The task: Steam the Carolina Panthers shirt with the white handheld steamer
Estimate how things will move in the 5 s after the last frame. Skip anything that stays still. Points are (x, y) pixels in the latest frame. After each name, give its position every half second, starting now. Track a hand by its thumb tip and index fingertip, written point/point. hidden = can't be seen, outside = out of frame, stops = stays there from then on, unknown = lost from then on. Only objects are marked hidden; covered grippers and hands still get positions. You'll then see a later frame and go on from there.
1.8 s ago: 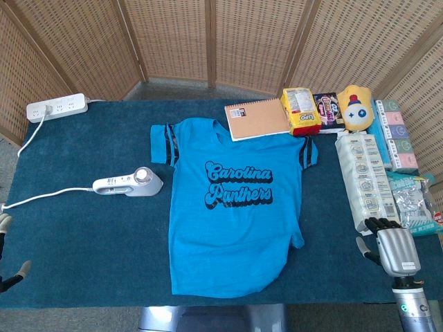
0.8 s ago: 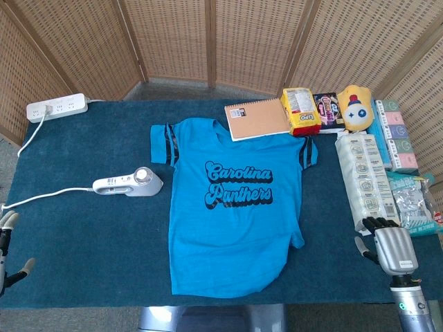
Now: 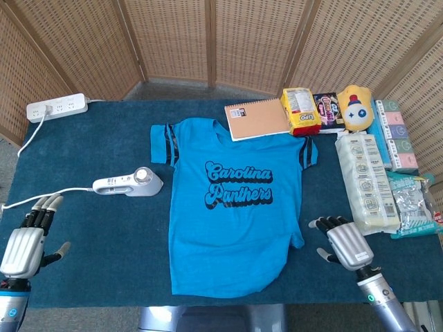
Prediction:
left robot hand: (69, 243)/(62, 198) (79, 239)/(77, 192) (81, 237)/(80, 191) (79, 237)/(78, 190) (78, 238)/(76, 191) (84, 231)/(85, 186) (92, 220)/(96, 177) (101, 202)/(103, 161) (110, 193)/(113, 152) (118, 190)/(124, 148) (122, 185)/(128, 165)
right robot hand: (318, 250)/(310, 225) (298, 253)/(283, 226) (295, 255)/(280, 230) (296, 258)/(284, 238) (298, 263)/(289, 247) (299, 264)/(290, 249) (300, 264)/(292, 249) (303, 260)/(296, 248) (306, 258)/(300, 246) (308, 256)/(303, 244) (310, 255)/(306, 243)

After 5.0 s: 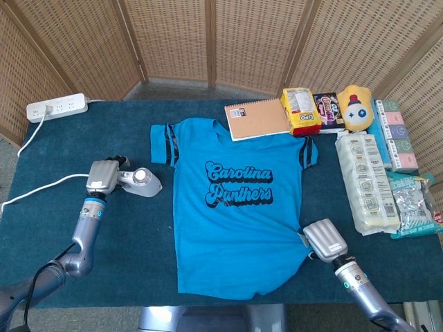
white handheld steamer: (130, 181) (135, 184) (136, 185) (140, 186) (156, 186) (183, 192) (206, 203) (218, 215) (199, 212) (215, 230) (217, 230)
left robot hand: (122, 185)/(128, 165) (129, 191)/(132, 175) (130, 191)/(134, 174) (132, 191)/(136, 174) (147, 189)/(152, 173) (175, 194)/(180, 178) (198, 204)/(206, 190) (208, 215)/(219, 202) (190, 212)/(199, 198) (204, 229)/(215, 215) (206, 228)/(217, 214)
right robot hand: (310, 255)/(306, 243) (311, 252)/(309, 241) (311, 252)/(309, 241) (311, 251)/(309, 241) (313, 251)/(311, 241) (314, 249)/(314, 241) stops

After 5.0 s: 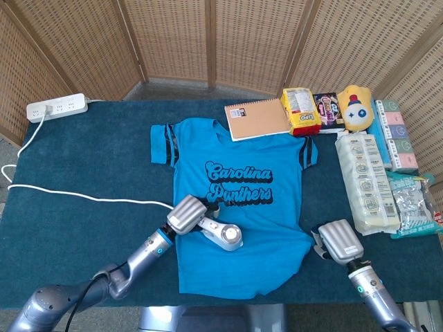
white handheld steamer: (217, 230) (207, 221) (202, 215) (215, 220) (203, 209) (197, 201) (206, 204) (215, 208) (213, 207) (214, 209) (217, 211)
left robot hand: (206, 228)/(217, 214) (196, 219)/(206, 204) (192, 213)/(202, 198) (204, 218)/(216, 204) (191, 206)/(203, 190) (184, 199)/(195, 183) (195, 204)/(206, 190) (206, 209)/(218, 195) (192, 206)/(204, 191) (196, 208)/(208, 193) (205, 212)/(218, 198)

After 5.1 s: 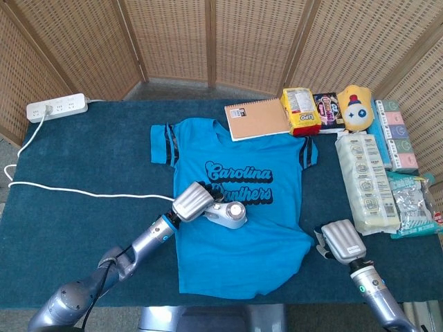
white handheld steamer: (218, 212) (210, 211) (201, 209) (195, 207) (186, 201) (168, 191) (146, 177) (132, 174) (128, 175) (126, 178) (126, 180)
left robot hand: (208, 213)/(221, 199) (193, 208)/(206, 192) (180, 200)/(192, 186) (173, 196)/(184, 181) (165, 192)/(173, 176) (146, 184)/(154, 167) (128, 176)/(131, 160) (113, 175)/(115, 158) (108, 178)/(110, 162) (105, 185)/(108, 161) (107, 189)/(109, 152)
right robot hand: (318, 248)/(319, 241) (316, 248)/(317, 240) (315, 248)/(316, 240) (315, 248)/(316, 240) (314, 248)/(316, 240) (314, 248)/(314, 240) (313, 248)/(313, 240) (312, 248)/(311, 240) stops

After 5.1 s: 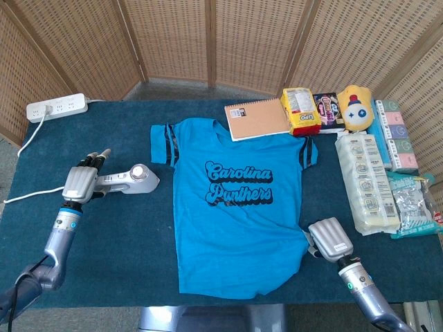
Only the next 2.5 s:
left robot hand: (108, 190)/(109, 150) (113, 193)/(115, 153) (115, 195)/(114, 155) (98, 205)/(94, 163) (63, 221)/(53, 179) (31, 240)/(26, 213)
right robot hand: (310, 250)/(309, 241) (312, 250)/(311, 240) (321, 254)/(314, 236) (333, 253)/(322, 224) (346, 241)/(343, 221) (346, 237)/(347, 226)

